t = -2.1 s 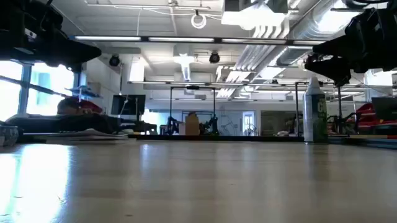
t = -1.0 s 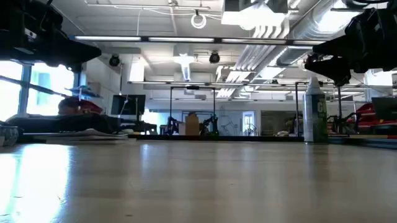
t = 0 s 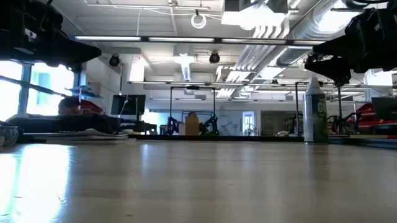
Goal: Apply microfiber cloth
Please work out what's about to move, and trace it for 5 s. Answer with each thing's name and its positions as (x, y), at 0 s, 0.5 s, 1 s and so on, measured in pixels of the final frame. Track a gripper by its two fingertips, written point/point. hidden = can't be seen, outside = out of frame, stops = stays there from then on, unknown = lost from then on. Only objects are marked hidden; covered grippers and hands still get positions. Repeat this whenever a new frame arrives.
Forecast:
left gripper: (101, 53)/(99, 51) (100, 38)/(98, 37) (99, 19)/(97, 16) (121, 21)/(119, 18) (153, 44)/(152, 42) (185, 68)/(184, 66) (212, 93)/(211, 91) (218, 118)/(217, 115) (219, 118)/(218, 115) (225, 112)/(223, 110) (253, 100)/(252, 97)
right gripper: (313, 49)/(305, 66) (313, 49)/(305, 66) (313, 46)/(305, 64) (307, 41)/(301, 64) outside outside outside outside outside (364, 126)/(372, 124) (329, 84)/(335, 83)

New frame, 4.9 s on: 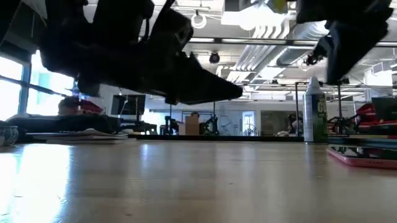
pink smartphone: (367, 156) (367, 156) (367, 156) (358, 153) (334, 145) (310, 137) (305, 115) (317, 55) (272, 64) (250, 44) (239, 23)
left gripper: (243, 93)/(241, 89) (297, 129)/(297, 126) (290, 151)/(292, 147) (287, 155)/(290, 151) (285, 155)/(288, 151) (283, 154)/(286, 151) (242, 149)/(245, 146) (218, 60)/(218, 53) (208, 43)/(208, 37) (209, 40)/(209, 27) (213, 10)/(211, 0)
right gripper: (329, 84)/(335, 83) outside outside (365, 141)/(385, 141) (341, 142)/(354, 136) (316, 143)/(323, 132) (307, 125)/(310, 111) (308, 61)/(310, 51) (264, 64)/(266, 58) (243, 43)/(246, 40) (232, 21)/(235, 18)

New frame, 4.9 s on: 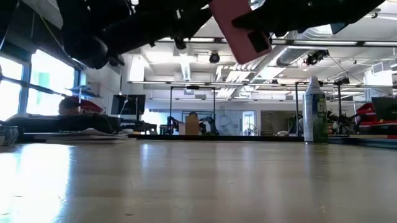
pink smartphone: (239, 24) (239, 16) (238, 16) (239, 18) (228, 22) (199, 28) (175, 41) (170, 42) stops
glass cleaner spray can: (315, 112) (315, 112) (315, 112) (315, 112) (315, 112) (315, 112) (315, 112) (315, 112) (316, 112) (320, 112) (325, 112)
left gripper: (213, 11)/(211, 0) (216, 9)/(213, 0) (214, 6)/(211, 0) (220, 2)/(217, 0) (214, 1)/(212, 1) (191, 5)/(189, 3) (171, 13)/(169, 10) (167, 14)/(165, 11) stops
right gripper: (232, 23)/(235, 20) (231, 15)/(234, 12) (230, 15)/(233, 12) (230, 17)/(233, 14) (242, 23)/(243, 19) (274, 33)/(267, 31) (312, 49)/(297, 50) (321, 72)/(307, 75) (319, 79)/(308, 81) (321, 80)/(311, 82) (323, 80)/(314, 83)

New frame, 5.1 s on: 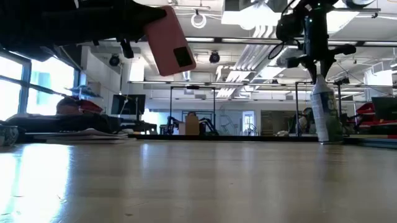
pink smartphone: (169, 41) (170, 48) (170, 55) (171, 58) (174, 56) (177, 55) (169, 65) (172, 64) (179, 66) (184, 64) (186, 59)
glass cleaner spray can: (326, 112) (314, 103) (302, 94) (290, 87) (279, 82) (267, 78) (271, 92) stops
left gripper: (166, 13)/(164, 10) (169, 21)/(168, 18) (172, 30)/(172, 27) (176, 34)/(176, 31) (179, 32)/(179, 29) (182, 30)/(182, 27) (176, 43)/(176, 40) (178, 41)/(178, 38) (184, 44)/(184, 40) (190, 41)/(190, 37) (192, 35)/(192, 32)
right gripper: (323, 81)/(315, 84) (317, 60)/(306, 63) (310, 39)/(296, 43) (302, 25)/(285, 30) (289, 23)/(271, 28) (277, 20)/(257, 26) (267, 22)/(250, 19) (288, 33)/(284, 30) (298, 72)/(294, 68) (296, 72)/(293, 68) (283, 22)/(282, 19)

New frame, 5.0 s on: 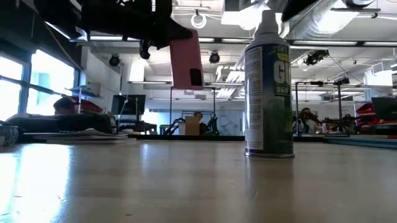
pink smartphone: (186, 59) (222, 64) (238, 66) (239, 66) (238, 64) (235, 62) (234, 62) (234, 61) (231, 57) stops
left gripper: (192, 35)/(192, 32) (228, 42)/(227, 39) (243, 45)/(242, 42) (244, 43)/(244, 40) (244, 42)/(243, 39) (241, 39)/(240, 37) (240, 39)/(240, 37) (240, 38)/(240, 35) (238, 34)/(237, 32) stops
right gripper: (283, 22)/(282, 19) (279, 27)/(277, 24) (275, 33)/(272, 30) (270, 30)/(267, 27) (262, 19)/(258, 17) (261, 20)/(258, 18) (257, 24)/(253, 22) (253, 27)/(249, 25) (257, 24)/(253, 21) (257, 23)/(253, 21) (255, 26)/(251, 24)

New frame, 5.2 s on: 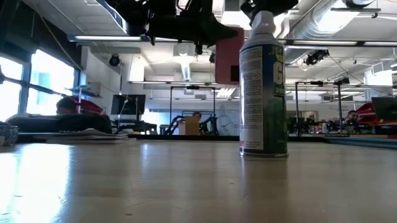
pink smartphone: (230, 56) (230, 55) (230, 56) (228, 62) (228, 70) (235, 80) (237, 72) (228, 54) (222, 62) (213, 70) (204, 79)
left gripper: (238, 33)/(236, 30) (238, 33)/(237, 30) (239, 34)/(237, 31) (235, 41)/(234, 39) (230, 50)/(229, 47) (237, 60)/(236, 57) (238, 50)/(236, 47) (229, 34)/(227, 31) (229, 40)/(228, 37) (225, 53)/(224, 50) (220, 67)/(220, 63)
right gripper: (254, 27)/(250, 25) (256, 28)/(252, 25) (254, 29)/(250, 27) (254, 29)/(250, 27) (254, 29)/(250, 27) (254, 29)/(250, 27) (254, 29)/(250, 27) (254, 29)/(250, 27) (253, 29)/(249, 26) (249, 27)/(245, 25) (245, 25)/(241, 24)

